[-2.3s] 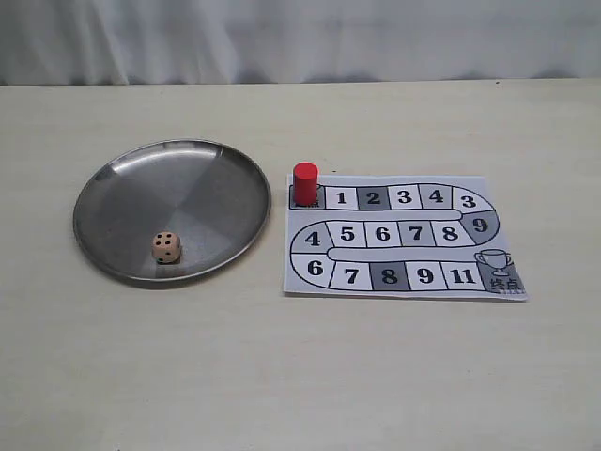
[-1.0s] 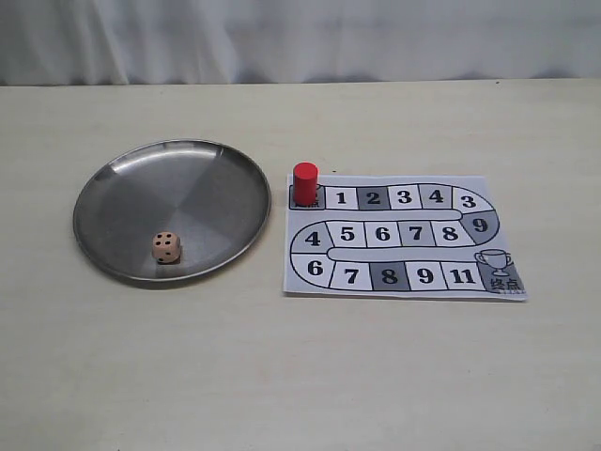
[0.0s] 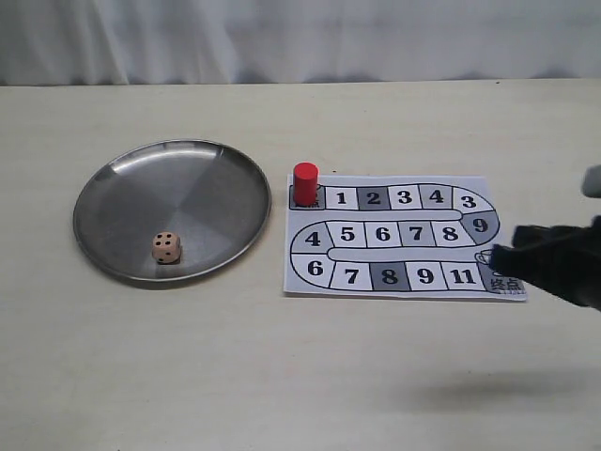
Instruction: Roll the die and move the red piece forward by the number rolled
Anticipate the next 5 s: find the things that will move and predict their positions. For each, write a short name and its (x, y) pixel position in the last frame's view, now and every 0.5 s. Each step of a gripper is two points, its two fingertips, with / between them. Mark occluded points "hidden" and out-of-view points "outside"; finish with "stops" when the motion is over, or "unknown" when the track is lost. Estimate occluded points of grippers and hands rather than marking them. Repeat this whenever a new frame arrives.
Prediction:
wooden die: (166, 247) (166, 247) (166, 247) hidden (311, 95) (345, 154) (384, 218) (394, 233) stops
robot's right gripper: (522, 236)/(527, 236) (259, 200)/(298, 187) (142, 226)/(188, 202) (145, 258)/(184, 233) (191, 152)/(224, 134) (354, 191)/(384, 182) (347, 205)/(391, 190) (361, 139)/(381, 133) (361, 134)/(365, 133) (290, 159)/(338, 144) (295, 181)/(318, 171)

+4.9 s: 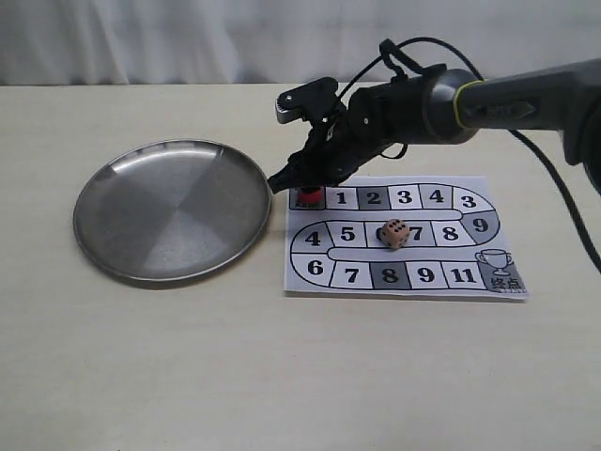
red cylindrical game piece: (308, 183) (324, 173) (349, 181) (353, 185) (363, 184) (375, 163) (397, 143) (414, 172) (427, 141) (442, 151) (460, 141)
robot's right gripper: (294, 182)/(320, 170) (307, 87)/(335, 79) (332, 182)/(356, 174) (343, 142)/(369, 132) (354, 159)/(379, 148) (353, 187)/(377, 177) (401, 85)/(431, 78) (397, 190)/(423, 183) (404, 144)/(432, 137) (439, 141)/(468, 137) (435, 141)/(464, 138)

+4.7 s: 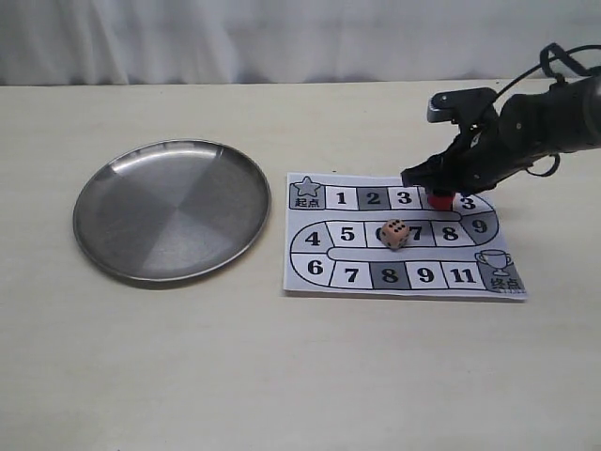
red cylindrical game piece: (442, 190) (472, 109) (475, 175) (475, 195) (499, 124) (483, 215) (482, 211) stops
robot's right gripper: (428, 189)/(455, 186) (457, 74)/(489, 70) (463, 185)/(492, 183) (457, 192)/(485, 190) (481, 117)/(513, 115) (467, 211)/(497, 209) (465, 210)/(494, 208) (458, 204)/(513, 201) (569, 30)/(574, 30) outside outside

